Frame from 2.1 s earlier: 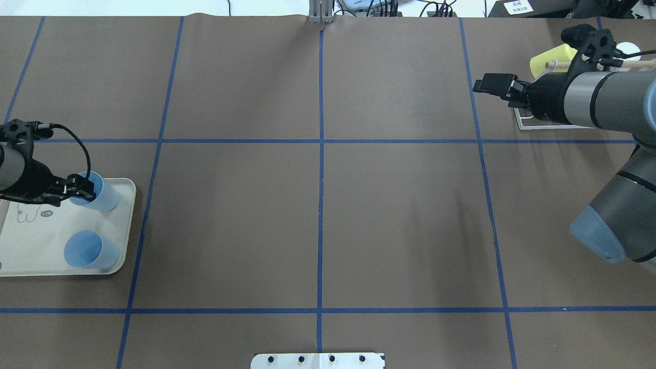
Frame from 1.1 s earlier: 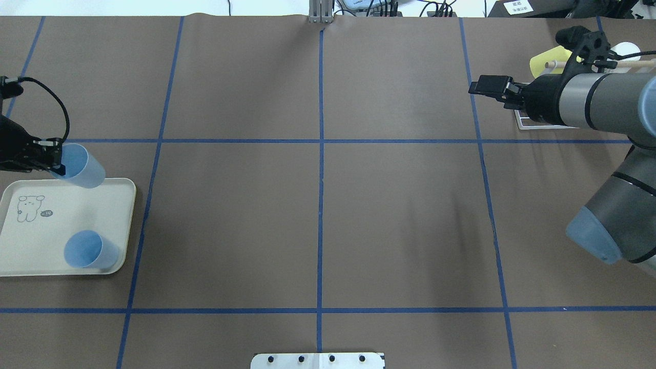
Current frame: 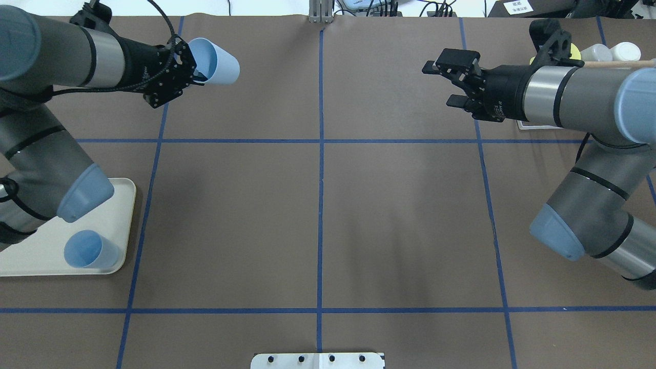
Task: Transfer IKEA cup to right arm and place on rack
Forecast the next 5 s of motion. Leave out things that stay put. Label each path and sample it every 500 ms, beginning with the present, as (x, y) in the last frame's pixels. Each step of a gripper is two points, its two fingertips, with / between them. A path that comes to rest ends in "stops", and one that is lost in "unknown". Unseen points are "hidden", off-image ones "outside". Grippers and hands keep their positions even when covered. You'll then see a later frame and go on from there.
light blue cup: (214, 63) (265, 64) (280, 71) (288, 71) (305, 79) (327, 93) (334, 96) (341, 103) (346, 107) (349, 109) (351, 111)
robot's left gripper: (203, 80)/(204, 79) (266, 84)/(266, 82) (282, 91)/(282, 90) (291, 90)/(290, 89) (313, 99)/(312, 98) (328, 112)/(328, 111) (339, 115)/(339, 113) (345, 120)/(345, 118) (350, 126)/(349, 125) (352, 127)/(352, 125) (355, 128)/(355, 127)
robot's right gripper: (425, 69)/(447, 100) (419, 67)/(435, 102) (372, 78)/(387, 114) (350, 85)/(363, 119) (349, 82)/(359, 116) stops

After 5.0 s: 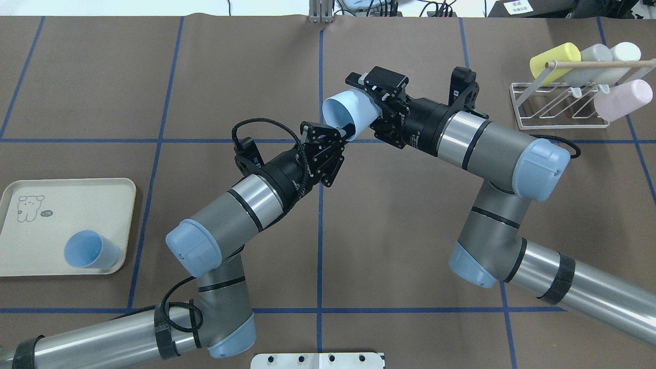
light blue cup: (352, 111) (354, 107) (389, 85) (466, 63) (542, 48) (595, 51) (626, 59) (624, 63) (619, 69) (610, 80) (597, 97)
robot's left gripper: (355, 128)/(355, 127) (356, 137)/(352, 113) (351, 143)/(344, 103) (337, 135)/(343, 102) (303, 124)/(325, 94) (238, 106)/(271, 80) (222, 106)/(255, 81) stops
robot's right gripper: (349, 78)/(357, 112) (351, 78)/(356, 104) (381, 49)/(385, 76) (467, 35)/(476, 54) (534, 26)/(556, 37) (590, 26)/(620, 32) (615, 39)/(648, 42) (612, 43)/(645, 46) (609, 50)/(641, 52) (602, 59)/(635, 61) (604, 62)/(638, 65)

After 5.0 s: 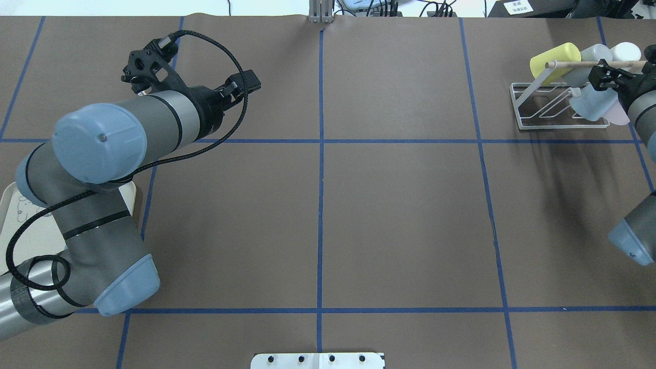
light blue cup: hidden hidden (91, 251) (91, 251) (91, 251) (91, 251) (91, 251) (90, 249) (87, 241) (84, 233) (108, 201)
robot's left gripper: (223, 109)/(256, 84) (220, 109)/(254, 83) (162, 115)/(200, 98) (87, 144)/(128, 136) (31, 193)/(74, 189) (42, 229)/(85, 223) (49, 242)/(91, 236) (59, 247)/(88, 243) (62, 249)/(88, 245) (73, 245)/(74, 245) (62, 209)/(63, 209)
robot's right gripper: (603, 63)/(640, 65) (598, 59)/(644, 60) (583, 49)/(628, 51) (532, 61)/(568, 72) (469, 71)/(498, 89) (445, 78)/(472, 98) (441, 80)/(468, 101) (440, 81)/(467, 101) (440, 81)/(467, 101) (439, 83)/(465, 103) (434, 88)/(460, 108)

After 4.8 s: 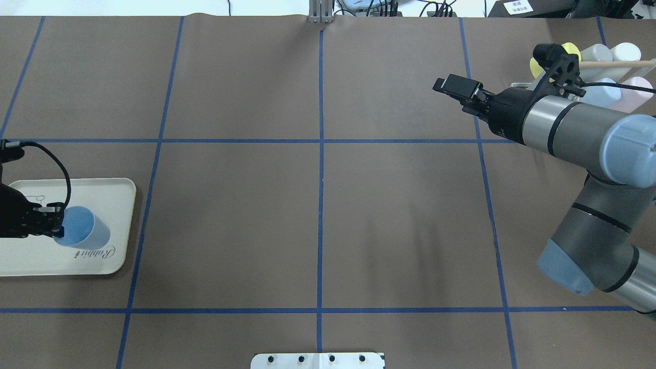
light blue cup: (82, 229) (137, 169) (193, 110) (234, 84) (265, 71) (294, 64) (320, 77) (330, 86) (334, 91) (338, 95) (359, 85)
robot's left gripper: (62, 233)/(63, 233) (100, 172)/(101, 171) (175, 116)/(176, 116) (225, 100)/(225, 99) (251, 82)/(251, 81) (297, 90)/(297, 89) (323, 103)/(322, 101) (330, 112)/(329, 111) (338, 118)/(337, 116) (343, 121)/(342, 120) (345, 133)/(338, 112)
robot's right gripper: (437, 85)/(463, 105) (429, 91)/(454, 112) (423, 94)/(446, 118) (401, 76)/(419, 108) (367, 70)/(382, 109) (351, 68)/(363, 110) (346, 67)/(357, 110) (345, 67)/(357, 110) (345, 68)/(356, 111) (342, 68)/(354, 109) (339, 72)/(348, 103)

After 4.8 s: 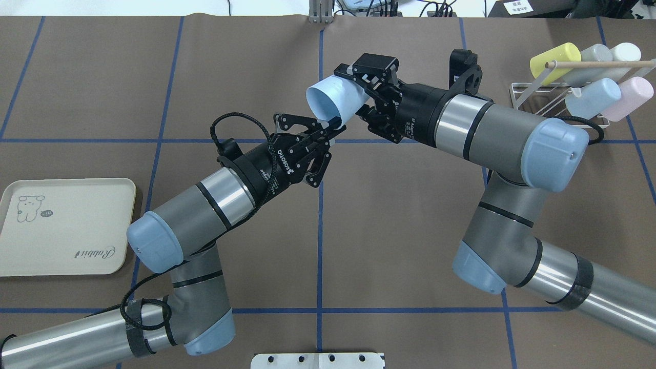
light blue cup: (339, 97) (381, 71) (423, 45) (469, 24) (528, 22) (578, 32) (586, 58) (585, 75) (578, 84) (570, 93) (563, 99)
robot's left gripper: (343, 122)/(342, 120) (344, 143)/(331, 104) (341, 148)/(328, 103) (331, 143)/(333, 105) (287, 121)/(307, 91) (230, 98)/(259, 74) (203, 92)/(232, 70) (200, 94)/(230, 71) (200, 95)/(229, 73) (200, 96)/(229, 74) (193, 91)/(222, 70)
robot's right gripper: (338, 71)/(348, 103) (340, 69)/(349, 100) (392, 21)/(398, 54) outside/(481, 23) (519, 1)/(544, 15) (575, 16)/(609, 23) (580, 52)/(616, 56) (575, 67)/(610, 70) (567, 75)/(602, 77) (551, 83)/(597, 85) (564, 74)/(612, 72)

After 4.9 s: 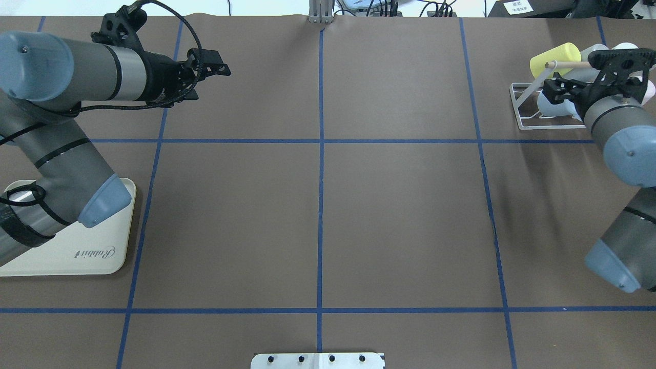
robot's left gripper: (197, 93)/(227, 72) (122, 66)/(159, 57) (10, 68)/(55, 81) outside outside outside outside outside outside outside outside
robot's right gripper: (556, 77)/(604, 75) (608, 75)/outside (630, 100)/outside (637, 111)/outside outside outside outside outside outside stops

